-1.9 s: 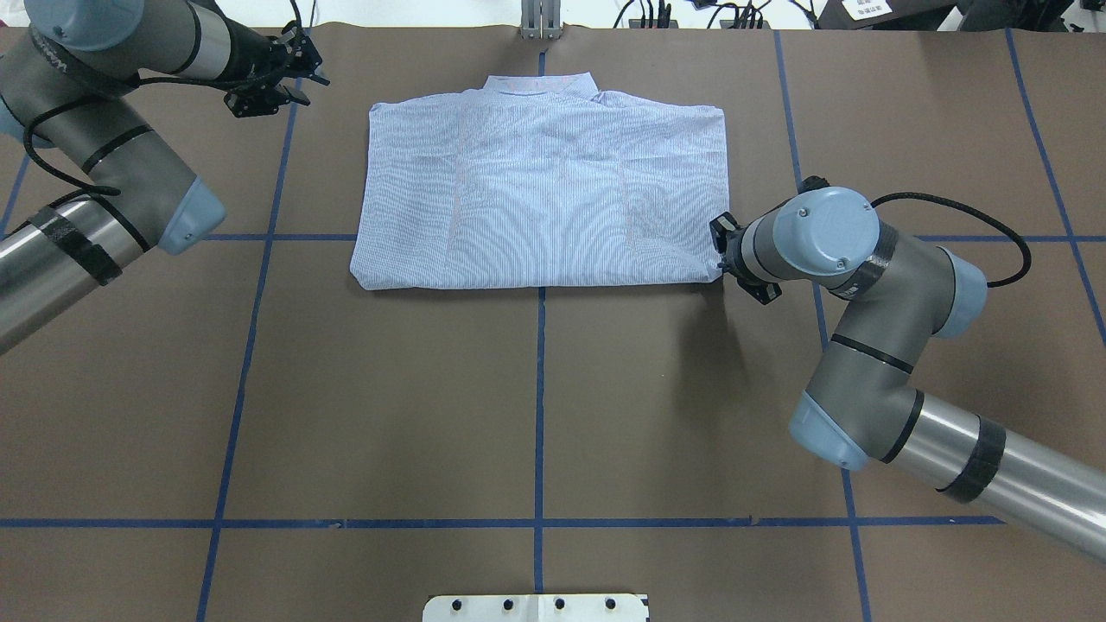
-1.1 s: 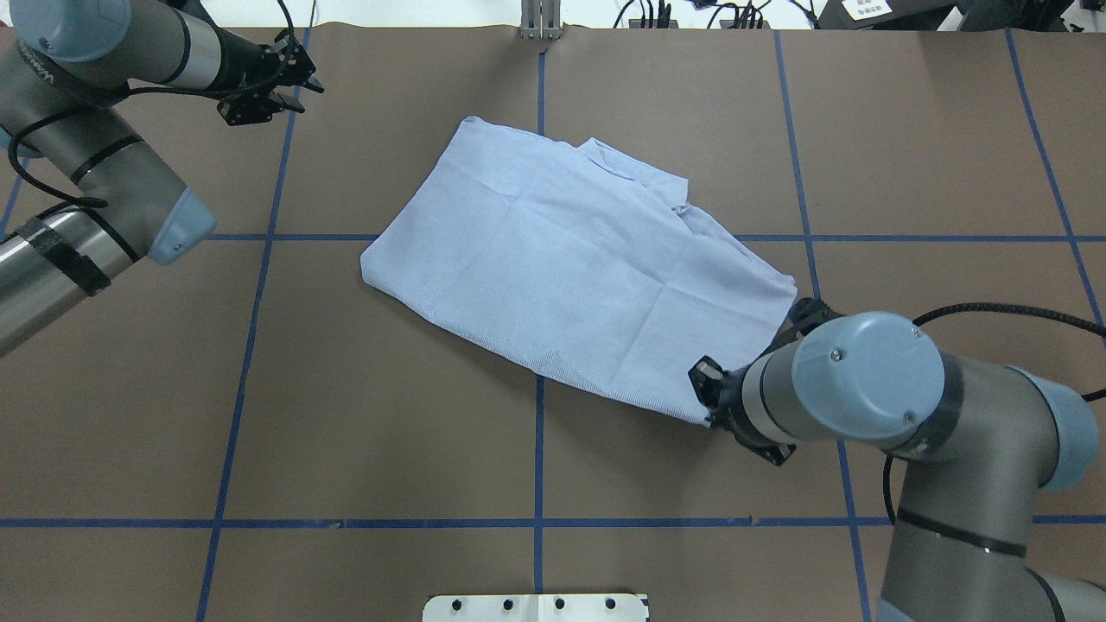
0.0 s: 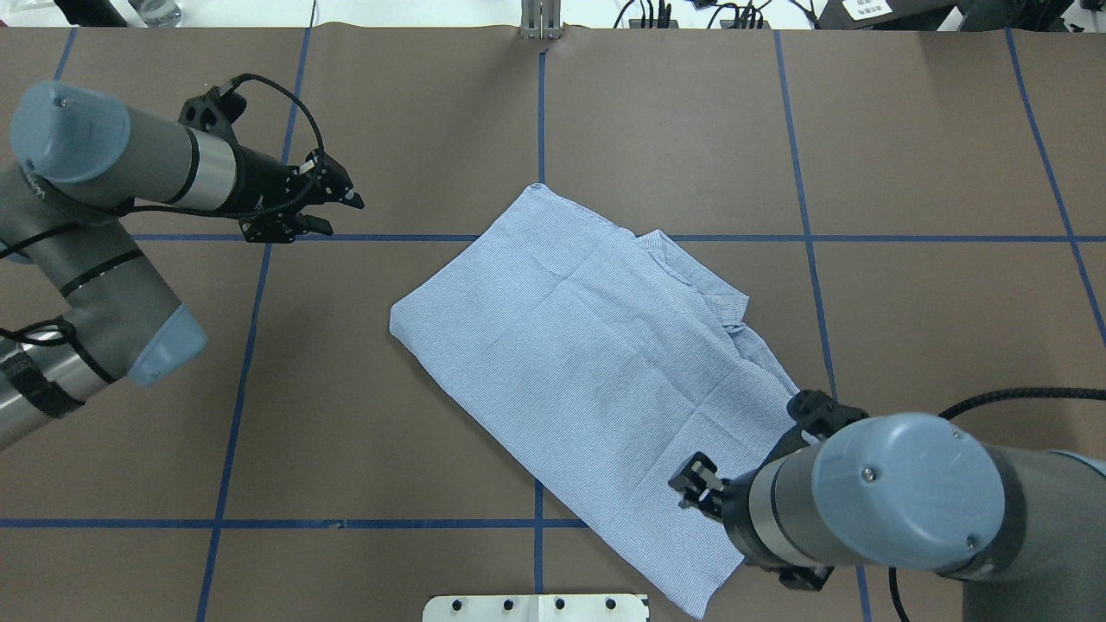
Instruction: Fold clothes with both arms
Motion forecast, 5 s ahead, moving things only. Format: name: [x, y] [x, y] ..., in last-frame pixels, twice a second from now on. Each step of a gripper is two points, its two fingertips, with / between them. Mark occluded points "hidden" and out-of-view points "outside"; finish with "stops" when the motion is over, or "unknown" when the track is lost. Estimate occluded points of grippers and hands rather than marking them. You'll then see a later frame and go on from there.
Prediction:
light blue striped shirt: [617, 389] [617, 389] [617, 389] [617, 389] [614, 386] [595, 369] [555, 324] [548, 308] stops
robot's left gripper: [337, 230]/[364, 207] [383, 334]/[413, 310] [392, 347]/[419, 327] [398, 344]/[418, 329] [403, 338]/[418, 327] [400, 270]/[401, 270] [428, 161]/[429, 161] [430, 121]/[442, 114] [359, 128]/[385, 111] [347, 134]/[374, 117] [344, 136]/[371, 118]
robot's right gripper: [688, 504]/[741, 551] [702, 322]/[762, 382] [715, 299]/[775, 354] [719, 298]/[778, 353] [719, 298]/[779, 353] [721, 299]/[781, 354] [717, 305]/[776, 360] [679, 336]/[737, 387] [639, 401]/[687, 455] [627, 416]/[663, 475] [630, 425]/[665, 483]

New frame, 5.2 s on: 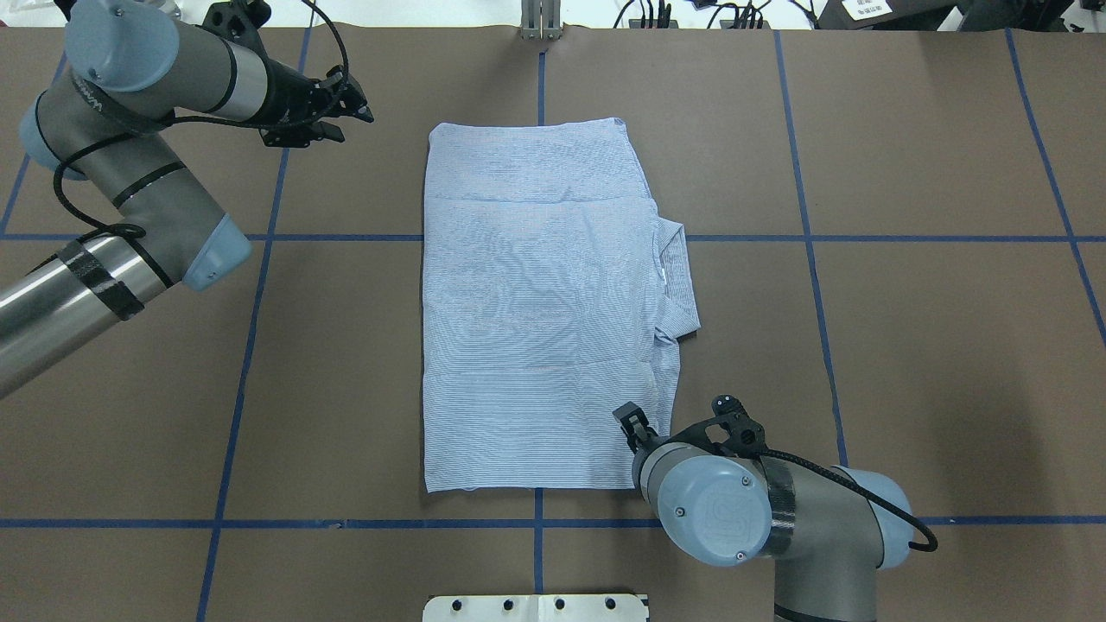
robot's left gripper: [344, 136]/[371, 118] [344, 136]/[371, 118] [343, 137]/[370, 119] [362, 211]/[387, 189] [393, 380]/[418, 357] [411, 452]/[436, 432] [421, 477]/[442, 460] [425, 491]/[446, 476] [438, 490]/[438, 490] [434, 496]/[434, 496] [414, 476]/[414, 476]
robot's right gripper: [629, 427]/[664, 485] [634, 441]/[651, 470] [641, 454]/[641, 455] [644, 454]/[645, 455] [650, 463]/[650, 464] [649, 464]/[650, 465] [648, 464]/[649, 465] [649, 464]/[649, 465] [649, 463]/[649, 465] [647, 464]/[647, 465] [662, 438]/[662, 440]

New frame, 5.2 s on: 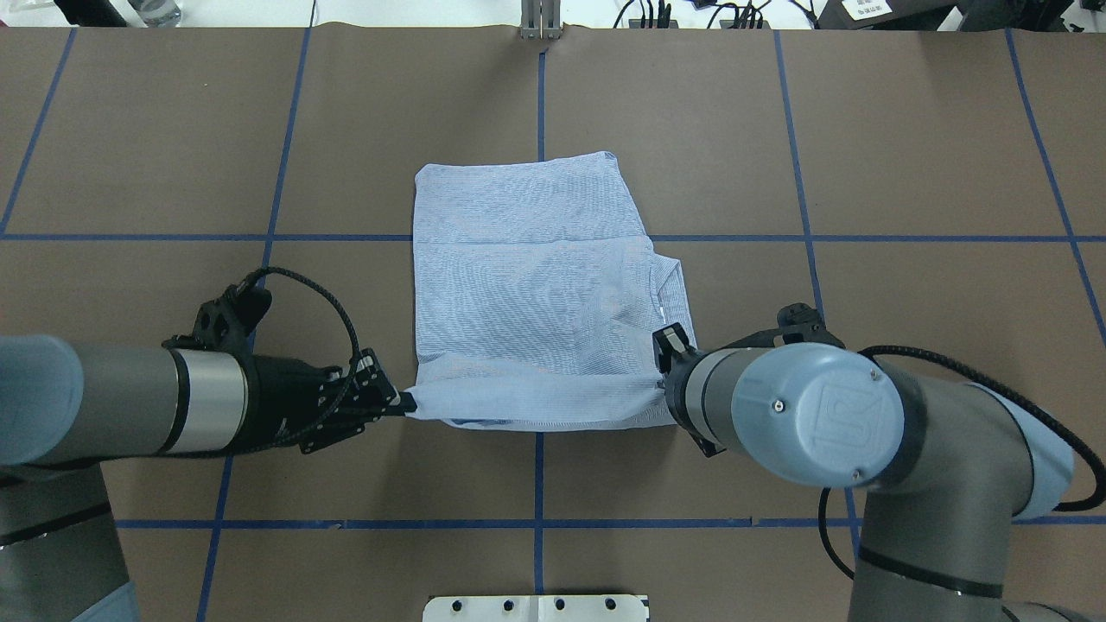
light blue striped shirt: [543, 295] [543, 273] [540, 262] [537, 254] [536, 247] [535, 240] stops
robot's left gripper: [413, 405]/[413, 405] [414, 302]/[414, 302] [407, 246]/[407, 245] [406, 195]/[406, 195] [410, 176]/[410, 176] [410, 171]/[410, 171] [398, 146]/[407, 138] [380, 125]/[404, 101] [374, 132]/[393, 113] [435, 164]/[435, 163] [477, 182]/[477, 182]
robot's right gripper: [666, 384]/[667, 385] [670, 283]/[671, 284] [646, 222]/[646, 224] [628, 172]/[629, 173] [608, 144]/[608, 145] [603, 140]/[603, 141] [586, 126]/[594, 137] [576, 79]/[608, 128] [593, 81]/[628, 134] [637, 101]/[673, 153] [673, 105]/[709, 157]

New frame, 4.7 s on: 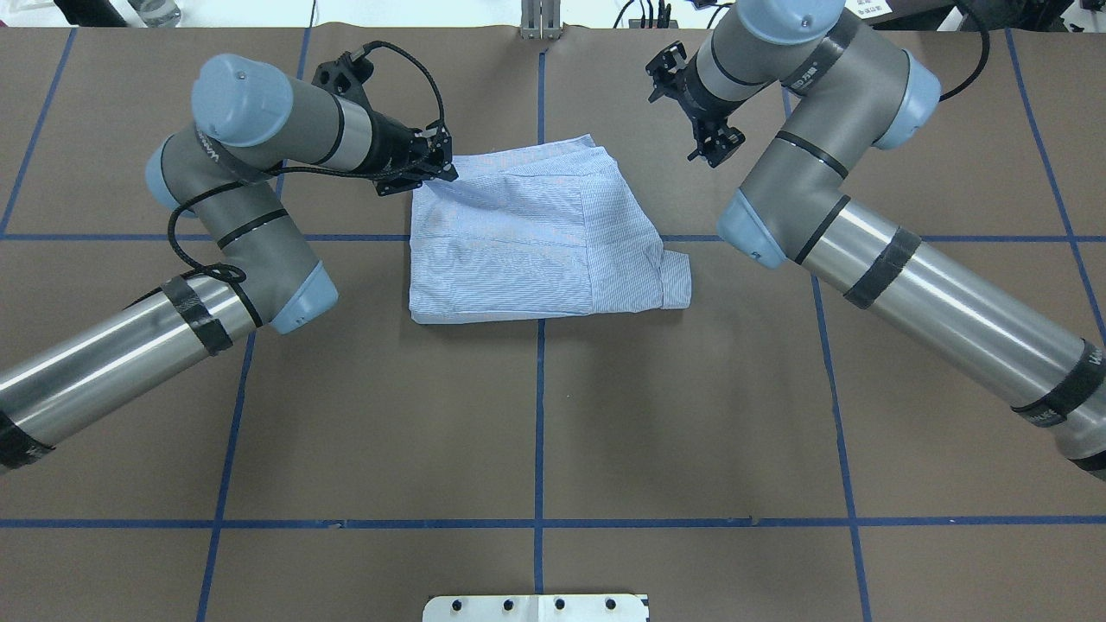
robot's left gripper: [455, 175]/[455, 174] [488, 182]/[488, 182] [470, 161]/[470, 161] [464, 116]/[464, 116] [467, 154]/[468, 154] [467, 205]/[468, 205] [458, 192]/[458, 192] [445, 160]/[445, 160] [407, 124]/[408, 124] [332, 106]/[332, 106] [200, 145]/[200, 145]
robot's right gripper: [657, 102]/[692, 155] [675, 106]/[711, 158] [678, 107]/[714, 159] [677, 107]/[714, 159] [678, 105]/[714, 157] [680, 101]/[716, 154] [682, 99]/[718, 152] [686, 101]/[722, 154] [690, 97]/[726, 150] [743, 80]/[783, 132] [866, 90]/[917, 130]

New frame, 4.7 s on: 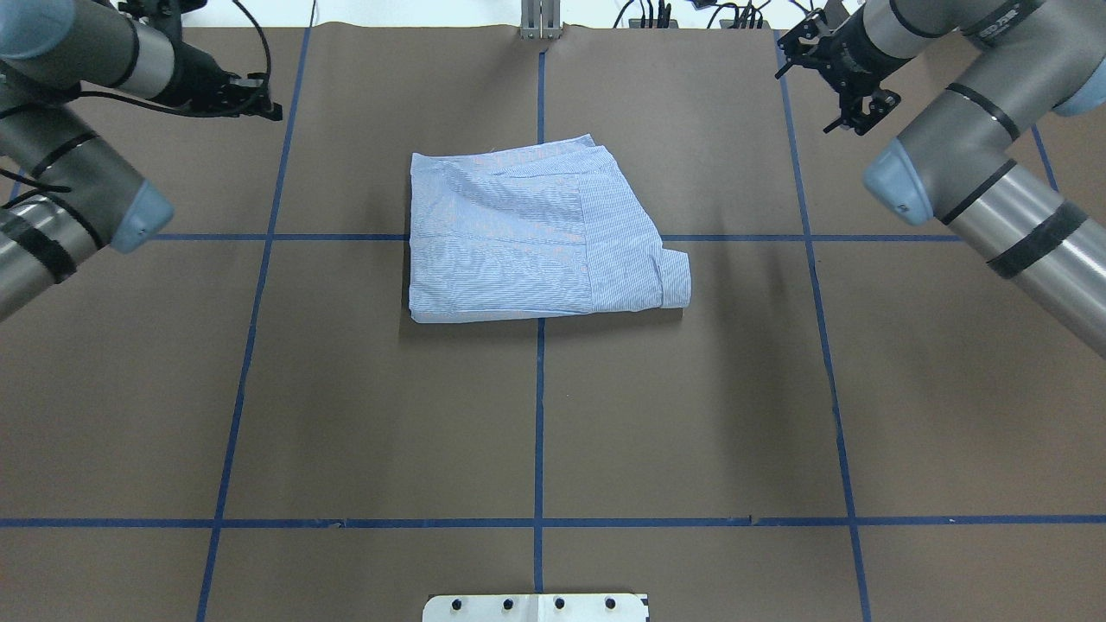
robot's left gripper: [283, 117]/[283, 117] [153, 157]/[153, 157] outside outside outside outside outside outside outside outside outside
robot's right gripper: [783, 79]/[827, 128] [916, 108]/[972, 143] [1057, 169]/outside outside outside outside outside outside outside outside outside

